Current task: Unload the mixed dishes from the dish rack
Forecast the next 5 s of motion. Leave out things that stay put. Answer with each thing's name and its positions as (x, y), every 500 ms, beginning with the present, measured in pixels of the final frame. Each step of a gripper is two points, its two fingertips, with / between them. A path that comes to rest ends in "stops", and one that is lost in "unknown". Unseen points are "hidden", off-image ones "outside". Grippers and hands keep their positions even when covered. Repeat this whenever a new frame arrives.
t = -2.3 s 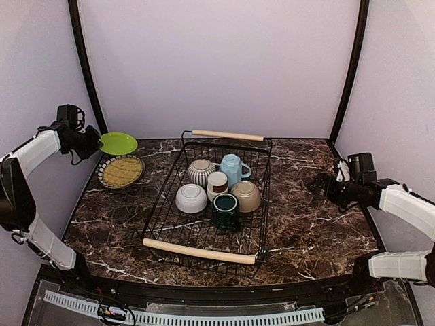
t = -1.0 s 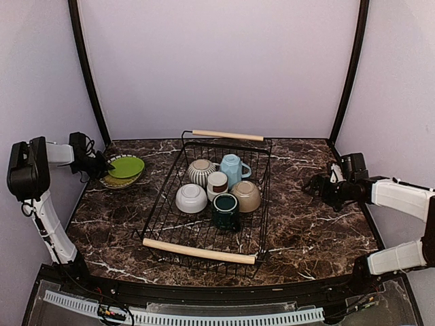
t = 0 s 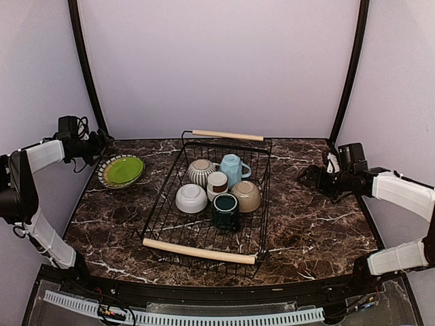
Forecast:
light blue mug: (232, 171) (232, 171) (232, 171) (233, 171) (233, 171) (234, 171) (234, 167) (233, 159) (234, 152) (234, 147) (236, 142)
robot's left gripper: (104, 154)/(115, 140) (137, 142)/(151, 134) (185, 147)/(203, 152) (222, 158)/(244, 169) (222, 156)/(244, 168) (224, 165)/(241, 175) (224, 166)/(242, 176) (221, 153)/(241, 162) (219, 145)/(240, 152) (216, 135)/(238, 136) (218, 139)/(235, 133)
robot's right gripper: (297, 179)/(316, 189) (276, 170)/(297, 175) (272, 175)/(295, 178) (284, 179)/(308, 181) (289, 183)/(313, 185) (289, 183)/(313, 185) (289, 182)/(313, 184) (287, 183)/(311, 186) (279, 174)/(300, 178) (249, 157)/(263, 166) (240, 137)/(242, 147)

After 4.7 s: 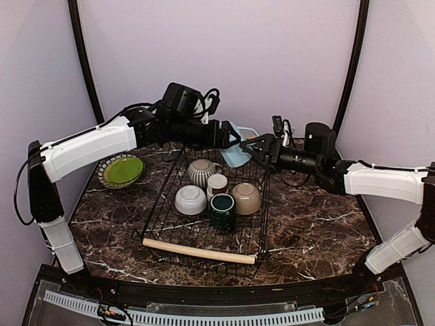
light blue mug: (235, 146) (237, 138) (239, 132) (253, 135) (291, 148) (326, 170) (329, 180) stops
robot's left gripper: (220, 142)/(240, 139) (220, 136)/(234, 126) (227, 137)/(234, 124) (200, 138)/(211, 127) (147, 118)/(169, 115) (119, 112)/(148, 121) (115, 116)/(144, 127) (121, 119)/(149, 131) (129, 123)/(156, 136) (172, 142)/(195, 157) (213, 172)/(241, 179)
robot's right gripper: (240, 146)/(249, 157) (243, 130)/(240, 137) (242, 129)/(241, 130) (250, 130)/(250, 131) (289, 144)/(292, 145) (323, 179)/(326, 179) (320, 185)/(322, 185) (315, 181)/(325, 182) (315, 166)/(334, 168) (309, 162)/(328, 165) (310, 171)/(329, 174)

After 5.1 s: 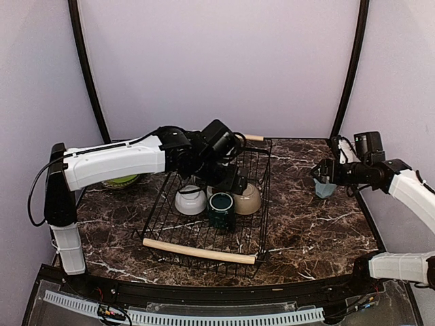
dark green mug: (222, 211) (222, 211) (222, 211) (222, 211) (222, 193) (217, 172) (228, 167) (243, 164) (260, 159) hidden (353, 208)
robot's left gripper: (217, 179)/(246, 186) (207, 193)/(236, 201) (210, 204)/(238, 212) (211, 202)/(236, 211) (207, 182)/(235, 190) (201, 170)/(221, 167) (221, 166)/(230, 156) (229, 166)/(235, 156) (198, 159)/(213, 152) (191, 163)/(210, 159) (193, 167)/(213, 163)
robot's right gripper: (311, 172)/(330, 175) (313, 171)/(332, 173) (313, 171)/(332, 174) (312, 171)/(331, 174) (307, 168)/(323, 172) (267, 166)/(275, 170) (232, 169)/(233, 172) (234, 164)/(234, 165) (274, 152)/(276, 152) (344, 169)/(347, 170) (346, 199)/(348, 201)

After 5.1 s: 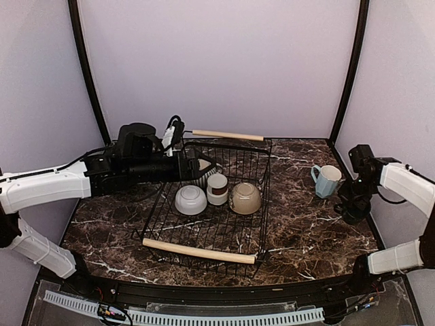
white cup with brown band: (217, 190) (217, 190) (217, 190) (217, 189) (217, 189) (215, 185) (211, 168) (226, 164) (237, 165) (242, 164) (264, 166)
robot's left gripper: (195, 168)/(216, 164) (204, 181)/(228, 181) (206, 184)/(230, 191) (207, 183)/(232, 191) (208, 181)/(231, 191) (209, 178)/(227, 185) (196, 159)/(215, 162) (212, 161)/(224, 159) (229, 165)/(235, 158) (234, 164)/(237, 157) (215, 168)/(228, 164)
robot's right gripper: (345, 202)/(347, 204) (342, 201)/(347, 206) (345, 187)/(357, 200) (337, 164)/(354, 179) (328, 167)/(343, 180) (323, 163)/(336, 174) (315, 164)/(326, 175) (279, 167)/(286, 175) (243, 166)/(244, 169) (244, 159)/(243, 160) (257, 158)/(258, 158)

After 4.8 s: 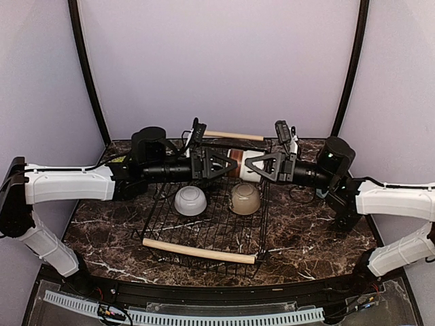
white cup with brown band: (245, 165) (293, 168) (318, 189) (325, 207) (323, 210) stops
robot's left gripper: (225, 172)/(235, 165) (205, 168)/(222, 166) (205, 171)/(222, 169) (193, 180)/(215, 181) (206, 191)/(228, 194) (220, 199)/(243, 203) (230, 204)/(251, 194) (228, 214)/(247, 197) (229, 213)/(248, 196) (227, 205)/(246, 190) (226, 202)/(245, 187)
robot's right gripper: (246, 162)/(246, 163) (291, 153)/(292, 154) (311, 190)/(313, 190) (316, 206)/(318, 206) (311, 206)/(321, 208) (304, 190)/(327, 194) (305, 184)/(327, 189) (306, 185)/(328, 189) (306, 187)/(328, 192) stops

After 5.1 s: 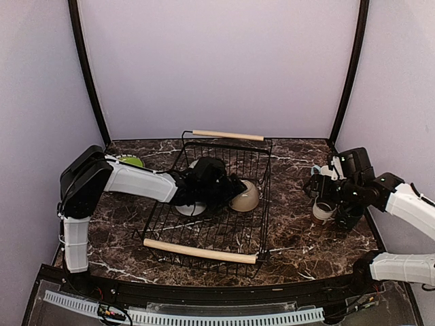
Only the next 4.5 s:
beige bowl: (243, 196) (244, 195) (246, 192) (246, 193) (246, 180) (250, 160) (250, 145) (247, 138) (265, 134) (295, 167)
robot's left gripper: (225, 203)/(245, 187) (230, 203)/(247, 186) (232, 195)/(243, 182) (232, 196)/(244, 184) (231, 179)/(242, 167) (236, 161)/(241, 146) (238, 151)/(236, 134) (236, 138)/(226, 119) (221, 158)/(220, 139) (189, 152)/(200, 140)
robot's right gripper: (305, 187)/(326, 192) (305, 186)/(327, 192) (305, 186)/(326, 192) (305, 185)/(326, 190) (298, 176)/(317, 180) (267, 160)/(279, 167) (256, 137)/(255, 144) (248, 119)/(246, 120) (265, 125)/(265, 126) (287, 173)/(288, 173)

